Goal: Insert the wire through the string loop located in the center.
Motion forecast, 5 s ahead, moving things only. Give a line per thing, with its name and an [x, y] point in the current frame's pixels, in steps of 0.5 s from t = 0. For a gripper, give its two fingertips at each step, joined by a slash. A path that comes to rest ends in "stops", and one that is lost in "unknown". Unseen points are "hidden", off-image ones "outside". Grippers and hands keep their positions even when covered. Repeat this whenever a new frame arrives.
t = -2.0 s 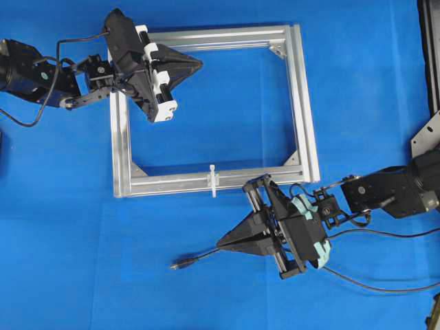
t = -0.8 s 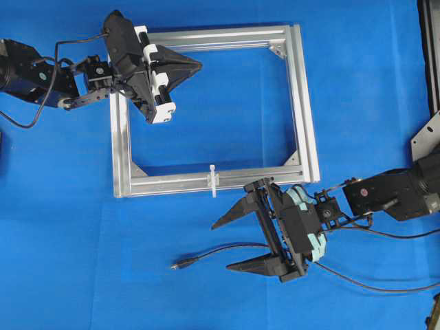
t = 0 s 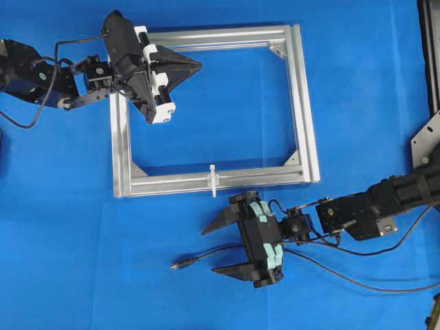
black wire with plug: [306, 258] [306, 258] [306, 258] [305, 258] [305, 258] [306, 258] [306, 258] [309, 256] [313, 253] [328, 244] [335, 238]
robot's right gripper: [212, 274]/[204, 235] [209, 260]/[207, 248] [209, 256]/[209, 255] [209, 259]/[209, 258] [212, 259]/[212, 258] [212, 260]/[212, 258] [212, 260]/[212, 258] [212, 260]/[212, 258] [214, 259]/[214, 258] [251, 245]/[250, 244] [259, 240]/[258, 239]

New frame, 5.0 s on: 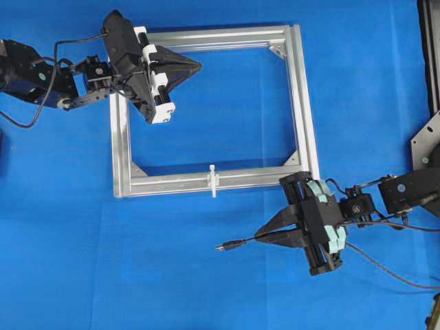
black wire with plug: [335, 239] [334, 212] [335, 201] [334, 200] [334, 200] [334, 200] [334, 200] [334, 200] [331, 201] [318, 207] [313, 211]
robot's right gripper: [259, 240]/[258, 239] [254, 196]/[254, 195] [254, 182]/[254, 181] [254, 181]/[254, 180] [254, 181]/[254, 180] [254, 181]/[254, 180] [254, 181]/[254, 180] [254, 181]/[254, 180] [250, 182]/[250, 181] [221, 185]/[221, 184] [210, 187]/[210, 186]

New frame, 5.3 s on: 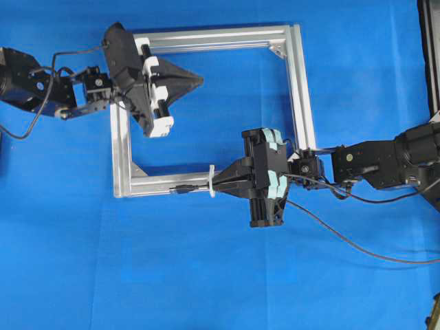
robot's left gripper: [198, 86]/[199, 89] [182, 144]/[182, 147] [175, 182]/[175, 185] [177, 177]/[176, 190] [179, 162]/[176, 207] [185, 168]/[184, 211] [187, 168]/[186, 212] [187, 168]/[186, 212] [186, 187]/[186, 193] stops
robot's right gripper: [210, 187]/[210, 186] [210, 187]/[210, 186] [210, 187]/[210, 186] [210, 187]/[210, 186] [210, 187]/[210, 186] [210, 187]/[210, 186] [211, 187]/[211, 186] [211, 187]/[211, 186] [211, 188]/[211, 187] [212, 190]/[212, 185] [212, 206]/[212, 167]

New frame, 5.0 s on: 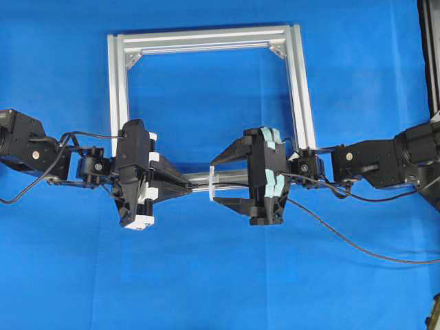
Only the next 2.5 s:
black wire with plug: [310, 212] [296, 216] [275, 220] [258, 219] [253, 218] [260, 223]
robot's left gripper: [186, 186]/[185, 193] [174, 184]/[174, 190] [122, 175]/[121, 181] [89, 170]/[88, 176] [76, 170]/[75, 177] [77, 156]/[72, 196]

